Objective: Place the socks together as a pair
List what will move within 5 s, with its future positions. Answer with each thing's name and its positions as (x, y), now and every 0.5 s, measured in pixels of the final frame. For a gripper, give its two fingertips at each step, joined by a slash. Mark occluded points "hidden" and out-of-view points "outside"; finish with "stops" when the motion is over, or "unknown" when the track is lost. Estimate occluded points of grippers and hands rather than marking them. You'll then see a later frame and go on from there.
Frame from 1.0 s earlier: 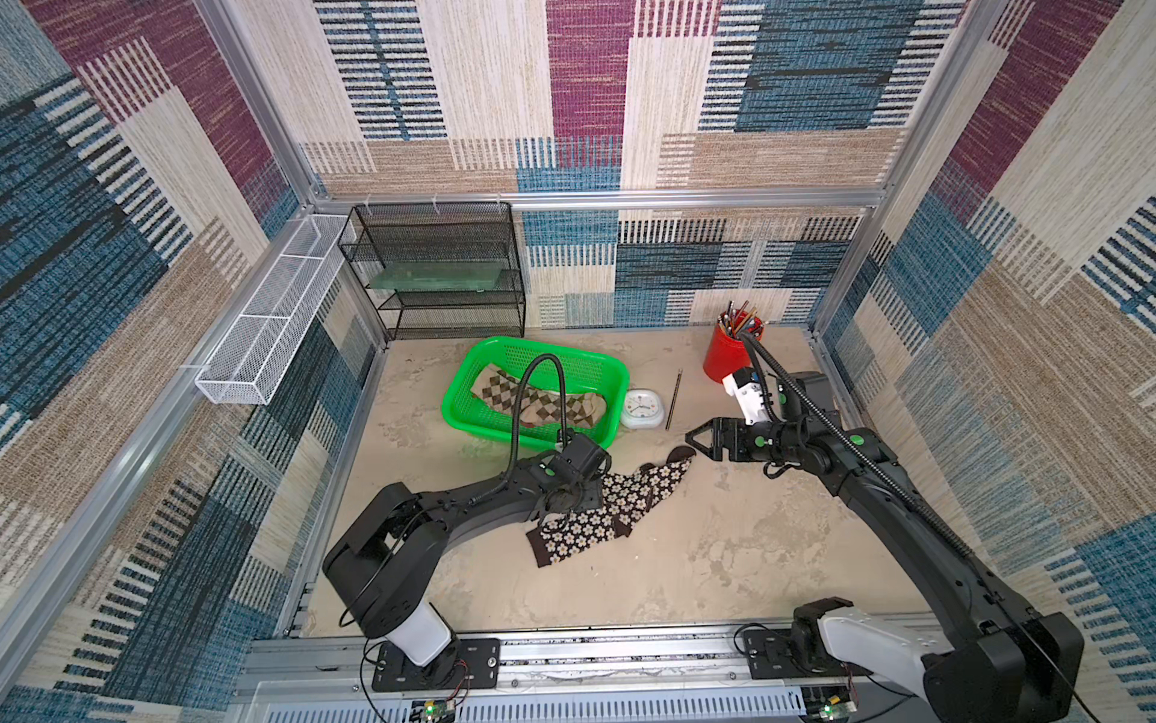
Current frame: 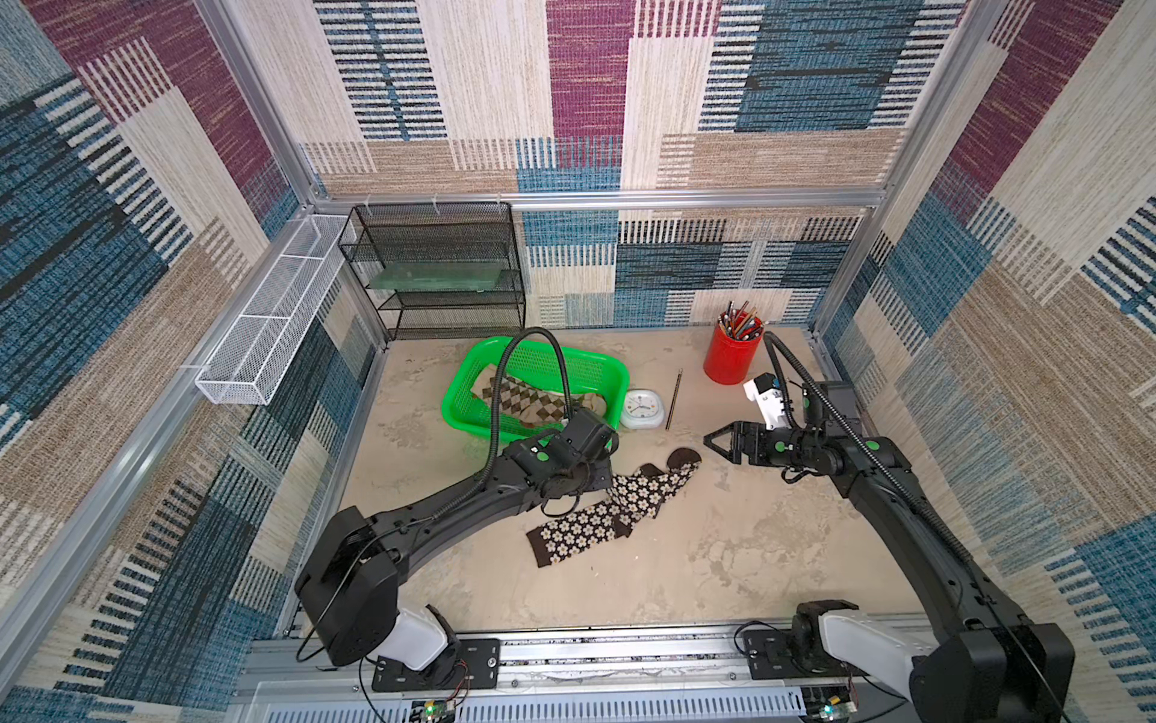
brown daisy-patterned sock: (645, 484) (661, 477) (721, 468) (657, 514) (621, 535) (618, 527) (614, 520) (610, 516) stops
robot's left gripper: (598, 472)/(599, 472) (672, 410)/(673, 410) (732, 411)/(733, 411) (627, 477)/(628, 477) (567, 515)/(568, 515) (545, 537)/(546, 537) (545, 540)/(546, 539) (543, 536)/(544, 536) (541, 533)/(541, 533) (517, 545)/(555, 530) (525, 558)/(558, 541)
robot's right gripper: (705, 440)/(730, 442) (726, 431)/(751, 442) (738, 418)/(764, 430) (732, 435)/(758, 448) (683, 520)/(713, 526) (676, 541)/(701, 547) (682, 489)/(683, 489) (667, 476)/(669, 476) (668, 474)/(671, 474) (662, 474)/(679, 475) (658, 474)/(678, 475)

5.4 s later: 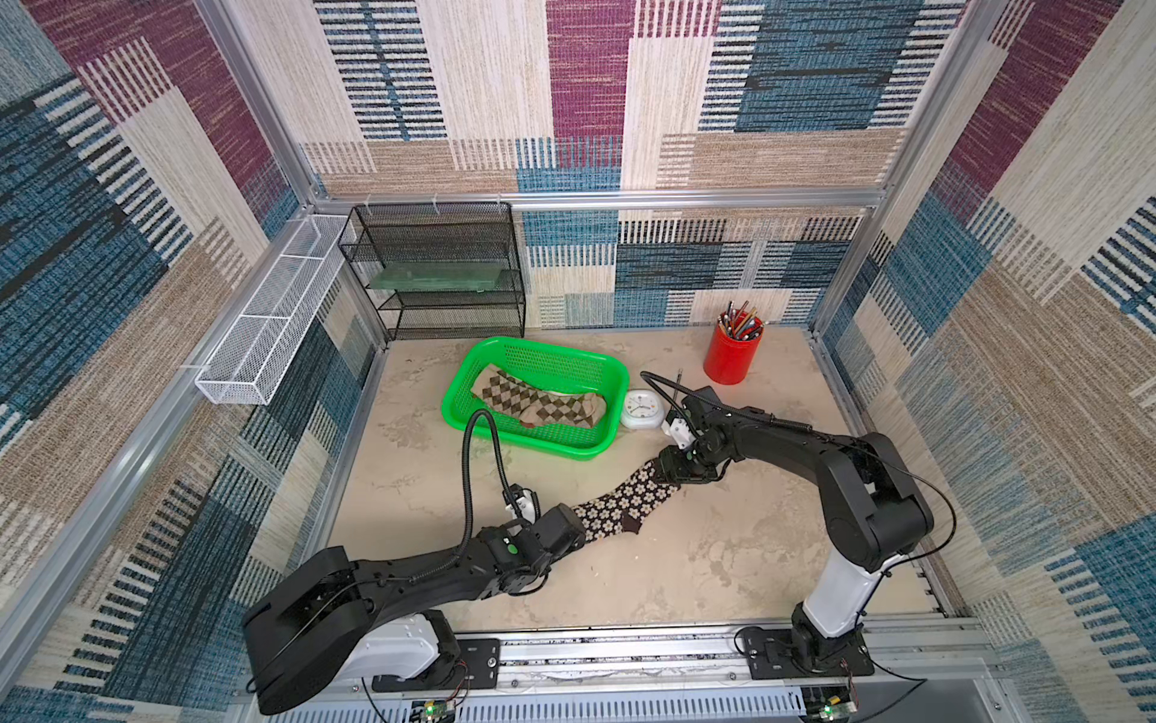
brown daisy-patterned sock: (614, 506) (614, 497) (605, 484) (564, 427) (542, 398) stops
brown daisy-patterned sock: (610, 508) (611, 499) (603, 486) (564, 429) (542, 399) stops
robot's left gripper: (541, 546)/(564, 533) (558, 534)/(559, 534) (556, 490)/(557, 490) (521, 405)/(521, 405) (494, 364)/(494, 363) (493, 362)/(494, 361) (460, 353)/(498, 337) (445, 423)/(487, 402) (425, 475)/(471, 464) (441, 438)/(483, 436) (442, 437)/(484, 435)
robot's right gripper: (654, 480)/(674, 480) (662, 480)/(665, 480) (658, 464)/(660, 464) (618, 421)/(619, 422) (572, 389)/(574, 390) (570, 405)/(578, 409) (581, 381)/(609, 394) (693, 416)/(739, 418) (756, 444)/(801, 453) (754, 420)/(798, 425) (758, 414)/(803, 421)

